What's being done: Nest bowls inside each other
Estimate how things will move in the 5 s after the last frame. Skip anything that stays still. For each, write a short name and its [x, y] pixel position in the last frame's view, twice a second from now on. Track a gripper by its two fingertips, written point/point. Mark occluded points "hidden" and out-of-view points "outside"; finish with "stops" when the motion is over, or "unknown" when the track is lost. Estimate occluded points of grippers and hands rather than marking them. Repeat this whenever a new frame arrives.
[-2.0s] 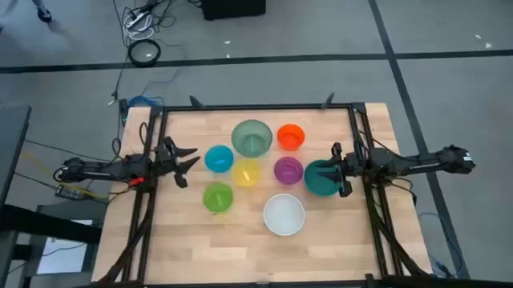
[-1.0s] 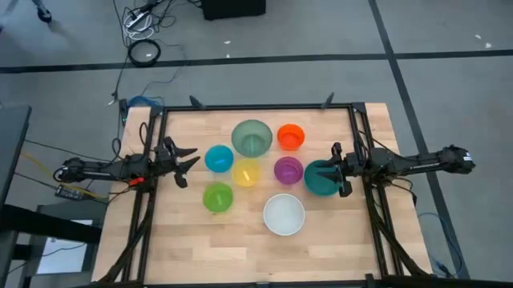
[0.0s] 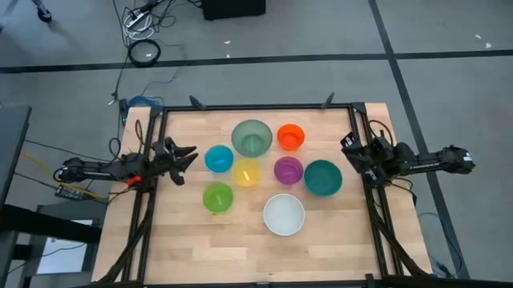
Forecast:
white bowl: [284, 214] [284, 214] [284, 214] [284, 214] [284, 214] [284, 214] [286, 219] [275, 208] [257, 158] [251, 133] [252, 138]
robot's left gripper: [195, 148]/[197, 154] [185, 137]/[185, 143] [201, 145]/[203, 153] [222, 162]/[222, 171] [223, 174]/[224, 184] [222, 177]/[223, 187] [225, 168]/[226, 178] [228, 158]/[232, 167] [227, 140]/[232, 149] [205, 133]/[210, 141] [203, 137]/[208, 144]
robot's right gripper: [346, 155]/[343, 150] [347, 151]/[344, 145] [307, 152]/[307, 148] [292, 180]/[294, 175] [294, 206]/[297, 198] [293, 206]/[297, 197] [292, 203]/[293, 199] [287, 199]/[287, 199] [259, 129]/[259, 129] [260, 124]/[260, 124] [273, 130]/[277, 126]

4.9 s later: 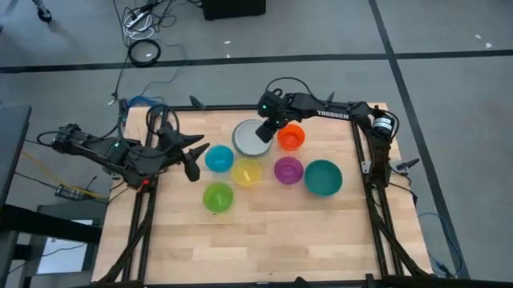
teal bowl: [323, 178] [323, 178] [323, 178] [323, 178] [296, 162] [268, 146] [252, 137] stops
robot's left gripper: [203, 136]/[209, 144] [198, 146]/[203, 153] [202, 152]/[206, 159] [202, 150]/[207, 157] [202, 149]/[206, 156] [202, 145]/[207, 152] [203, 145]/[208, 152] [204, 147]/[209, 154] [204, 148]/[209, 155] stops
robot's right gripper: [267, 129]/[270, 125] [318, 140]/[322, 135] [333, 168]/[337, 164] [333, 172]/[338, 168] [334, 172]/[334, 172] [278, 138]/[278, 138] [261, 125]/[261, 125] [265, 124]/[270, 119] [267, 115]/[272, 110] [262, 128]/[266, 124] [281, 124]/[285, 119]

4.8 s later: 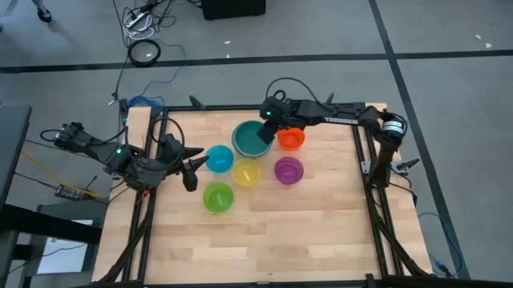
orange bowl: [291, 137] [291, 137] [291, 137] [291, 137] [292, 136] [293, 133] [281, 123] [262, 130] [253, 137] stops
robot's right gripper: [267, 123]/[271, 119] [290, 140]/[294, 136] [283, 145]/[287, 140] [282, 146]/[287, 141] [283, 147]/[288, 143] [287, 143]/[287, 143] [272, 130]/[272, 130] [251, 139]/[251, 139] [247, 145]/[249, 141] [282, 151]/[286, 145] [300, 162]/[304, 156]

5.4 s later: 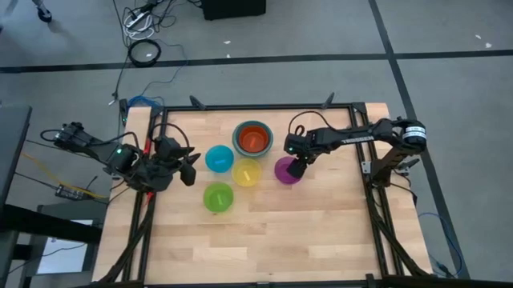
purple bowl: [289, 170] [292, 174] [262, 150] [256, 128] [252, 138] stops
blue bowl: [219, 158] [219, 158] [219, 158] [219, 158] [219, 158] [219, 158] [219, 158] [219, 158] [222, 157] [231, 151] [247, 138]
robot's left gripper: [194, 148]/[200, 154] [194, 148]/[199, 154] [193, 145]/[199, 151] [193, 145]/[198, 150] [192, 145]/[198, 150] [192, 150]/[198, 155] [191, 149]/[199, 152] [204, 157]/[210, 161] [210, 160]/[212, 161] [220, 141]/[220, 141] [235, 130]/[236, 131]
robot's right gripper: [296, 166]/[301, 160] [299, 168]/[299, 167] [267, 140]/[267, 140] [262, 119]/[262, 119] [259, 130]/[261, 127] [262, 129]/[266, 124] [282, 129]/[287, 122] [283, 132]/[287, 125] [280, 137]/[284, 130] stops

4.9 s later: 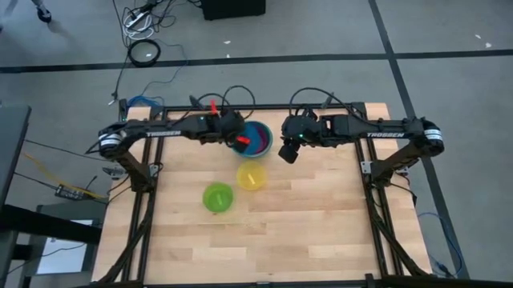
yellow bowl: [251, 175] [251, 175] [251, 175] [252, 175] [255, 176] [256, 169] [250, 136] stops
robot's left gripper: [234, 131]/[235, 131] [240, 123]/[244, 126] [224, 115]/[228, 119] [197, 130]/[202, 134] [189, 155]/[193, 159] [193, 166]/[197, 170] [203, 168]/[207, 172] [203, 168]/[207, 172] [203, 168]/[207, 171] [199, 180]/[203, 184] [201, 189]/[205, 191]
robot's right gripper: [282, 138]/[286, 131] [282, 138]/[286, 131] [276, 161]/[280, 156] [260, 174]/[264, 169] [263, 173]/[266, 169] [259, 160]/[259, 160] [257, 127]/[257, 127] [258, 128]/[262, 124] [263, 129]/[267, 125] [272, 120]/[276, 115] [295, 119]/[300, 114]

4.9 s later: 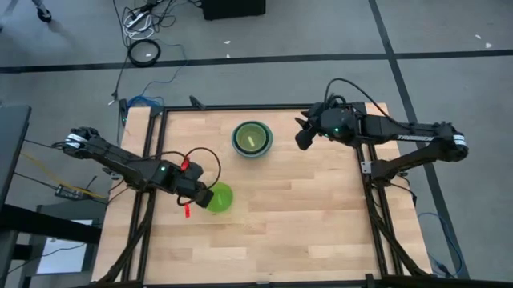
lime green bowl: [217, 197] [217, 197] [217, 199] [230, 183] [242, 147] [248, 132] [252, 137] stops
robot's left gripper: [198, 189]/[203, 192] [202, 189]/[206, 191] [202, 191]/[206, 193] [218, 185]/[218, 185] [232, 127]/[232, 127] [244, 124]/[245, 125] [241, 121]/[245, 123] [229, 111]/[232, 114] [191, 114]/[191, 121] [136, 132]/[134, 140] [170, 147]/[168, 154]
robot's right gripper: [296, 119]/[301, 114] [287, 126]/[291, 121] [285, 127]/[289, 122] [285, 127]/[289, 122] [285, 127]/[289, 122] [285, 127]/[289, 122] [289, 130]/[293, 125] [285, 135]/[290, 129] [288, 153]/[286, 145] [358, 148]/[355, 138] [334, 160]/[332, 152]

